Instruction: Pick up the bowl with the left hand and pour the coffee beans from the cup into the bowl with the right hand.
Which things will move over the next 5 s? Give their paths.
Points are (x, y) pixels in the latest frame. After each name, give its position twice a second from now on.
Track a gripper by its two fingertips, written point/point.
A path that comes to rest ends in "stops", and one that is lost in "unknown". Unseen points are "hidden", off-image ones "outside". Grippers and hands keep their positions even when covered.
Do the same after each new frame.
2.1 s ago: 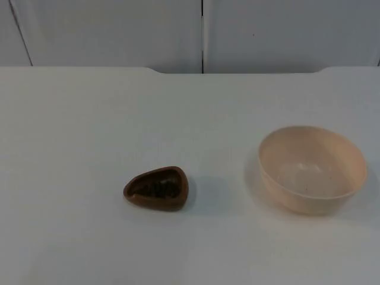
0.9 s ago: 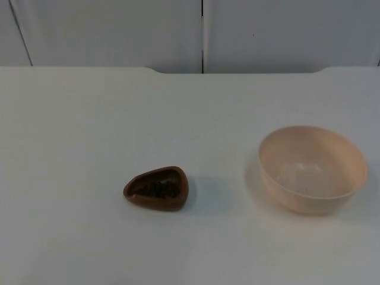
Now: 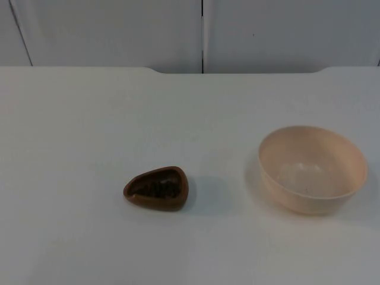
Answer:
robot's left gripper: outside outside outside outside outside outside outside/(20, 37) (53, 56)/(113, 43) (138, 69)/(196, 58) (197, 99)/(254, 89) (209, 124)/(264, 111)

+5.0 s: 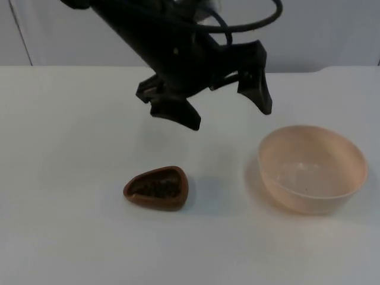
peach plastic bowl: (312, 169) (312, 169) (312, 169) (312, 169) (312, 169) (308, 164) (296, 151) (284, 138) (241, 132) (177, 130) (126, 128)
robot's left gripper: (209, 124)/(264, 111) (224, 155)/(282, 144) (224, 171)/(278, 161) (228, 156)/(281, 144) (238, 174)/(287, 167) (252, 168)/(273, 164) (265, 158)/(266, 158) (256, 146)/(257, 146) (188, 92)/(189, 92) (109, 106)/(110, 106) (63, 107)/(64, 106)

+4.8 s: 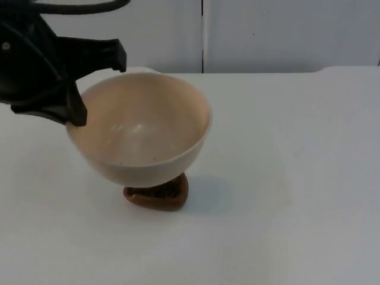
peach plastic bowl: (139, 129) (107, 127) (79, 123) (68, 109) (69, 108) (70, 108) (71, 108) (71, 108) (73, 105) stops
robot's left gripper: (79, 118)/(80, 118) (48, 93)/(50, 93) outside outside outside outside outside outside outside outside outside
robot's right gripper: outside outside outside outside outside outside (302, 99)/(357, 93) (199, 126)/(253, 113) (188, 157)/(242, 147) (172, 175)/(220, 167) (175, 188)/(218, 182)

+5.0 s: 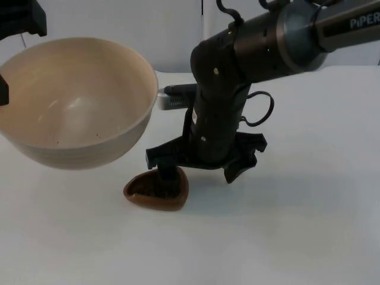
peach plastic bowl: (75, 103) (75, 103) (76, 102) (77, 102) (77, 102) (77, 103) (91, 117) (113, 139) (123, 146) stops
brown wooden cup: (157, 188) (157, 188) (157, 188) (159, 188) (167, 184) (188, 167) (223, 118) (263, 54) (276, 6) (226, 4) (187, 3)
coffee beans: (158, 189) (158, 189) (158, 189) (160, 189) (168, 184) (190, 166) (225, 117) (264, 52) (276, 2) hidden hidden
robot's left gripper: outside outside outside outside outside/(0, 94) outside/(1, 93) (20, 116)/(21, 115) (55, 139)/(56, 139) (60, 140)/(61, 140) stops
robot's right gripper: (175, 188)/(218, 182) (174, 186)/(215, 181) (173, 185)/(214, 179) (180, 183)/(207, 180) (192, 180)/(196, 180) (198, 171)/(202, 170) (255, 118)/(259, 117) (285, 50)/(289, 48) outside outside outside

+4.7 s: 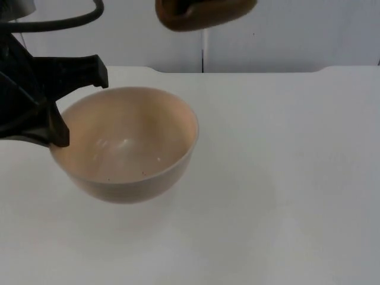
brown wooden cup: (205, 4) (175, 2) (144, 1) hidden hidden hidden hidden hidden hidden hidden hidden
coffee beans: hidden hidden hidden hidden (141, 26) (128, 166) (124, 173) stops

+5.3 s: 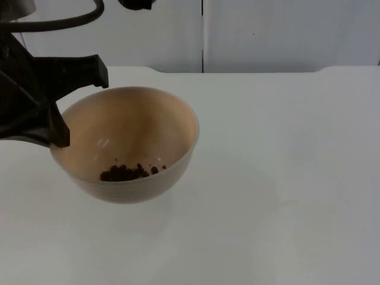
peach plastic bowl: (125, 144) (125, 144) (126, 141) (127, 138) (131, 149) (137, 156) (142, 152) (142, 152) (143, 167) (145, 185) (147, 199)
brown wooden cup: (137, 1) (160, 2) (194, 13) (254, 18) (278, 79) (295, 150) (307, 172) (303, 185) (303, 190) (305, 193) (306, 195)
coffee beans: (128, 174) (128, 174) (128, 171) (129, 167) (132, 178) (137, 184) (143, 180) (143, 181) (145, 194) (148, 211) (150, 224)
robot's left gripper: (63, 139)/(64, 139) (63, 139)/(64, 139) (64, 137)/(65, 137) (65, 132)/(66, 132) (76, 147)/(77, 147) (83, 149)/(84, 149) (89, 146)/(90, 146) (89, 147)/(90, 147) (95, 188)/(96, 187) (99, 199)/(100, 199) (99, 200)/(100, 200)
robot's right gripper: outside outside outside (275, 2)/outside (298, 79)/(302, 76) (317, 145)/(321, 143) (329, 164)/(333, 162) (324, 179)/(329, 178) (320, 177)/(324, 175) (325, 176)/(329, 174) (325, 183)/(329, 181)

